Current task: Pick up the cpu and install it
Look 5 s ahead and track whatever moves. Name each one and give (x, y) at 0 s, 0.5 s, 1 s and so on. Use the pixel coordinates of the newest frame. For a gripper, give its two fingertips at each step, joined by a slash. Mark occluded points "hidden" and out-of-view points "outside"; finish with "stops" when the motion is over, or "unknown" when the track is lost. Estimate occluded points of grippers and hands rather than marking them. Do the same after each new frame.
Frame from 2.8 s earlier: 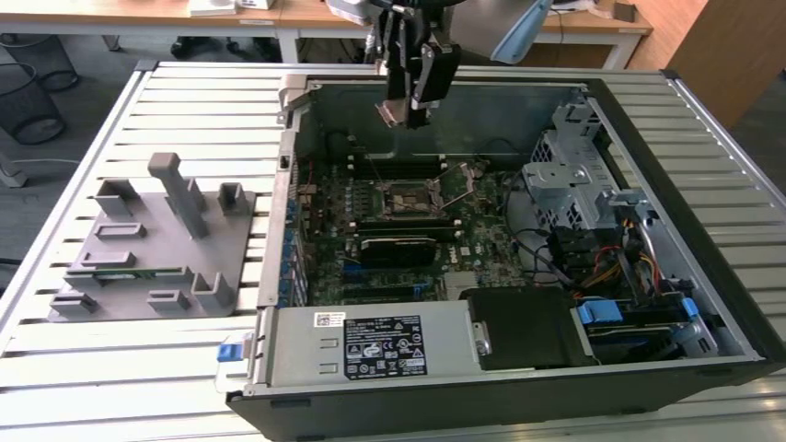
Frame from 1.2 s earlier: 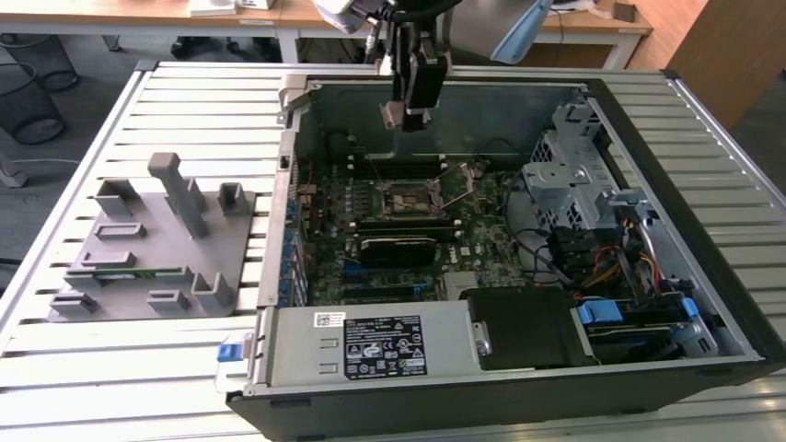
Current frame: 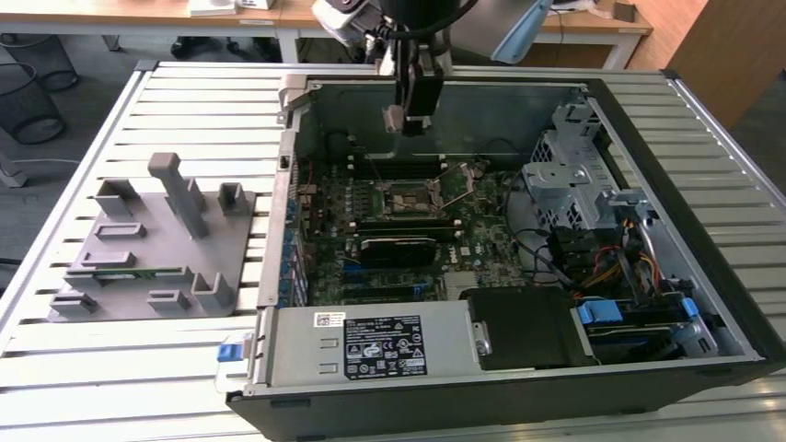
silver CPU chip: (403, 118) (405, 120) (408, 123) (410, 125) (411, 127) (411, 129) (411, 130) (411, 132) (411, 135) (411, 138) (412, 142)
gripper: (410, 149)/(403, 123) (412, 152)/(405, 127) (414, 155)/(407, 129) (417, 156)/(410, 131) (418, 157)/(411, 132) (418, 159)/(411, 133) (418, 160)/(411, 135) (419, 162)/(411, 137) (419, 164)/(411, 139) (419, 166)/(411, 141) (419, 171)/(411, 146)

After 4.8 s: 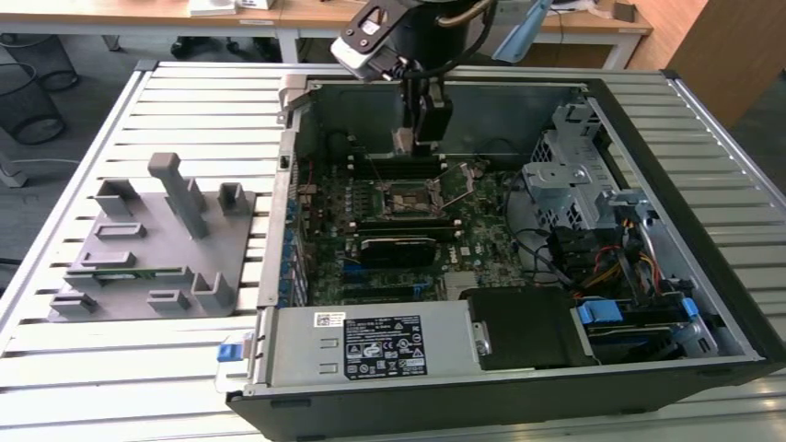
silver CPU chip: (411, 140) (413, 144) (414, 147) (413, 150) (413, 153) (413, 156) (412, 159) (411, 163) (411, 166) stops
gripper: (419, 169)/(411, 144) (421, 172)/(413, 148) (421, 175)/(414, 151) (420, 176)/(413, 152) (420, 180)/(413, 156) (419, 182)/(412, 158) (418, 186)/(412, 162) (418, 189)/(412, 165) stops

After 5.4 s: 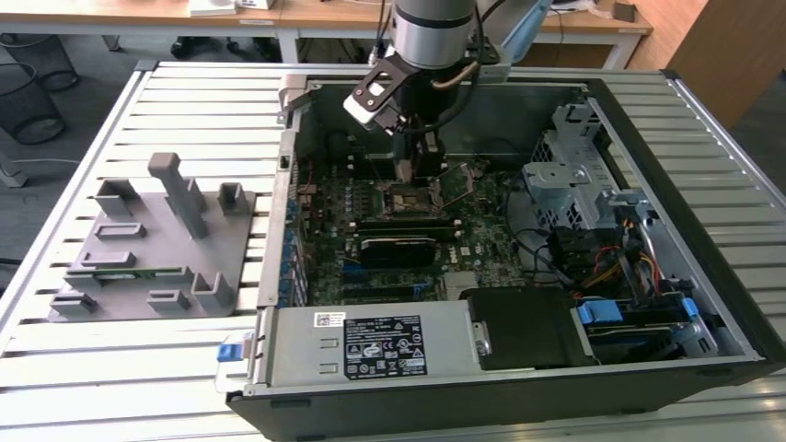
silver CPU chip: (410, 171) (410, 174) (410, 177) (409, 180) (409, 183) (409, 186) (409, 188) stops
gripper: (417, 197)/(411, 174) (417, 200)/(411, 177) (417, 203)/(411, 180) (416, 205)/(411, 182) (415, 208)/(410, 185) (415, 210)/(410, 187) (414, 212)/(410, 189) (413, 213)/(409, 190) stops

